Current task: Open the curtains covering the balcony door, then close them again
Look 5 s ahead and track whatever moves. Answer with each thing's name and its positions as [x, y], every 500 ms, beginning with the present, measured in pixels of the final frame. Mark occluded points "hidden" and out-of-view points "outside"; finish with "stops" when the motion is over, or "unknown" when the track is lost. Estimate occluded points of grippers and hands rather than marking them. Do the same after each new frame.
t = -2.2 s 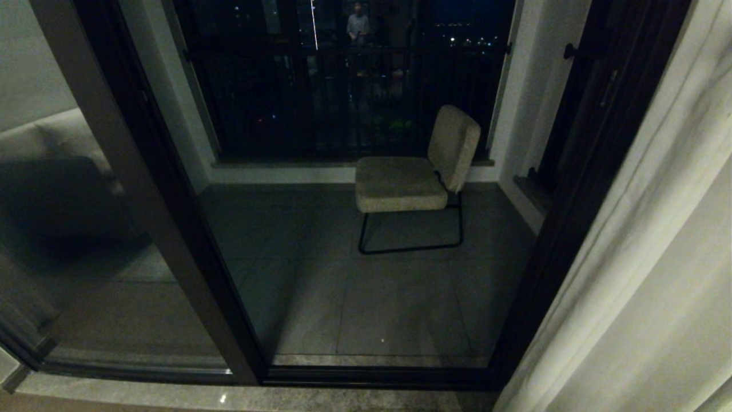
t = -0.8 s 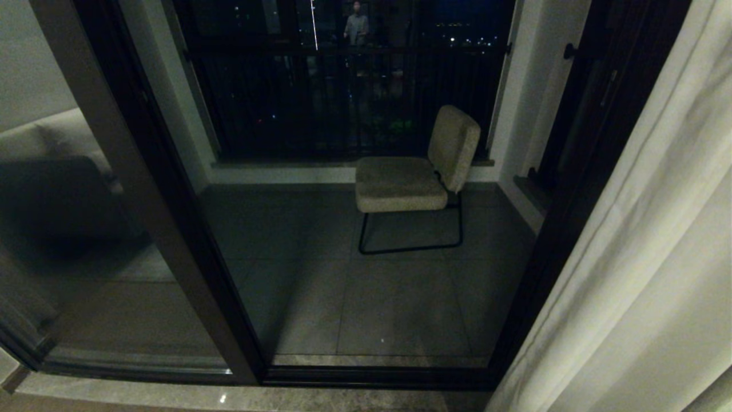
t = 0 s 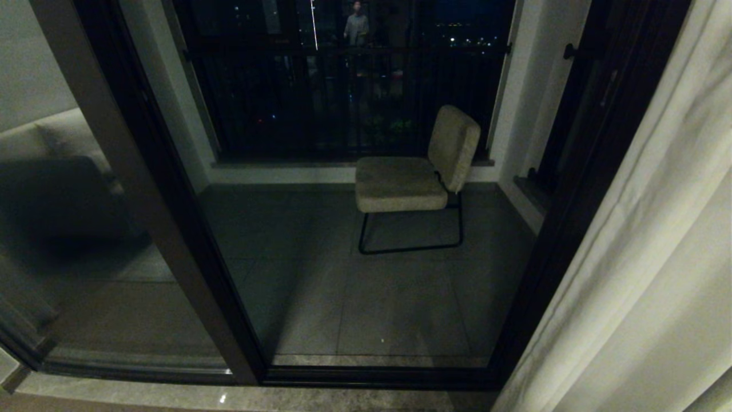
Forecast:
white curtain: [653, 261] [658, 263] [656, 262] [654, 260] [651, 265] [653, 264] [653, 261] [651, 257] [650, 253] [651, 250] [652, 246]
white curtain: hidden hidden hidden [3, 401] [9, 397] [15, 393] [22, 387] [30, 379] [38, 372] [46, 357] [54, 342]

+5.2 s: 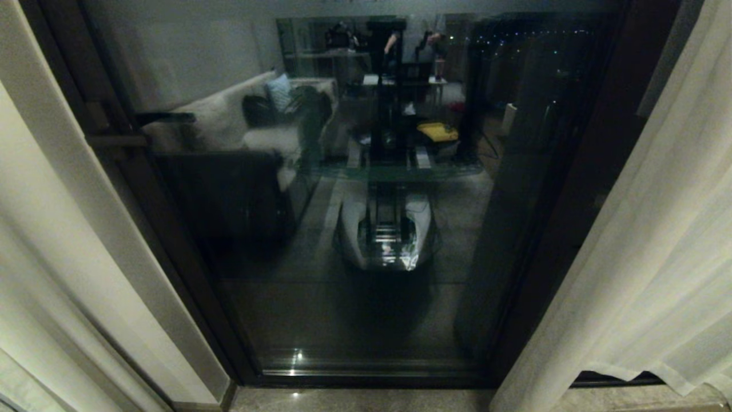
white curtain: [652, 245] [651, 242] [646, 240] [642, 245] [634, 237] [637, 249] [640, 261] [654, 279] [665, 288] stops
white curtain: [57, 336] [64, 323] [68, 313] stops

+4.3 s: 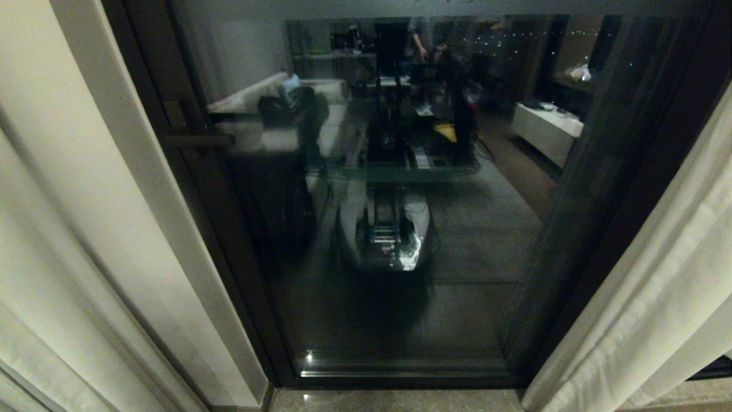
white curtain: [666, 287] [665, 287] [664, 286] [661, 285] [662, 285] [663, 286] [663, 286] [663, 286] [663, 287] [668, 305] [672, 321]
white curtain: [67, 315] [67, 315] [67, 315] [67, 315] [67, 315] [67, 315] [67, 315] [67, 315] [68, 313] [72, 294] [76, 279]

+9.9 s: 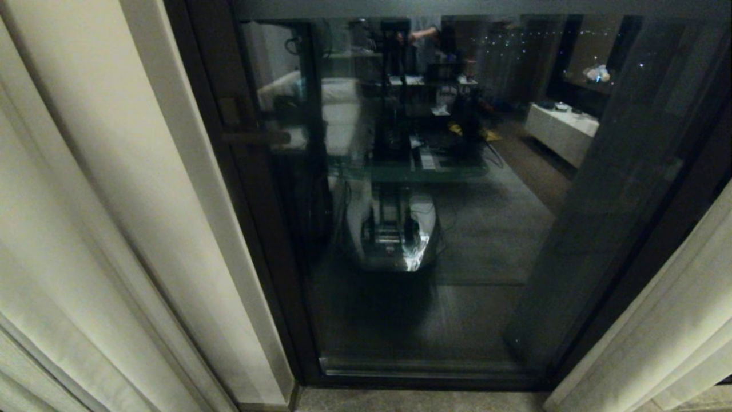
white curtain: [77, 275] [77, 273] [77, 272] [79, 265] [81, 258] [83, 251] [86, 243] [97, 237] [108, 231] [117, 227] [118, 227]

